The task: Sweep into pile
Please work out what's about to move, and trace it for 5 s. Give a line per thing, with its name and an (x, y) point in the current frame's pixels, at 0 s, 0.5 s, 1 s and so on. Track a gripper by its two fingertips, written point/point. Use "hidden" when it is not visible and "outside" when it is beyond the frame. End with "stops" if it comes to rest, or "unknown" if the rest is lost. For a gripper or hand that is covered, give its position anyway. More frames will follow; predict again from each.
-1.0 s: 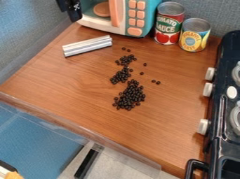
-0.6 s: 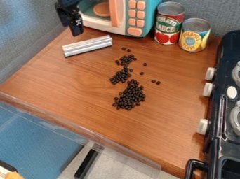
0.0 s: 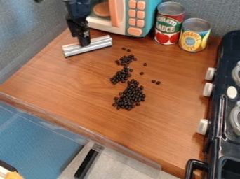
silver metal bar: (87, 46) (87, 45) (87, 45) (106, 46) (123, 51) (133, 59) (139, 68) (144, 77) (146, 72) (127, 57) (105, 58)
dark coffee beans: (129, 84) (129, 84) (129, 84) (129, 85) (129, 85) (129, 87) (131, 91) (133, 95) stops
black robot gripper: (75, 36)/(86, 46) (81, 40)/(88, 48) (83, 40)/(89, 48) (102, 42)/(108, 50) (120, 47)/(125, 55) (130, 55)/(134, 64) (136, 64)/(140, 73) (141, 73)/(145, 83) (144, 67)/(147, 77) (124, 52)/(129, 61) (102, 53)/(108, 62)

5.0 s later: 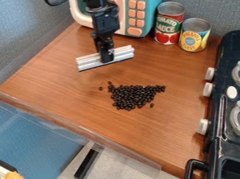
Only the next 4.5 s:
silver metal bar: (105, 58) (94, 73) (85, 78) (80, 74) (80, 79) (87, 83) (105, 90) (110, 91) (111, 81) (98, 61)
black robot gripper: (102, 53)/(108, 62) (91, 69)/(98, 77) (80, 75)/(90, 82) (75, 71)/(86, 78) (74, 76)/(84, 83) (81, 80)/(92, 87) (99, 88)/(110, 94) (103, 88)/(115, 93) (102, 78)/(115, 83) (89, 60)/(102, 63)

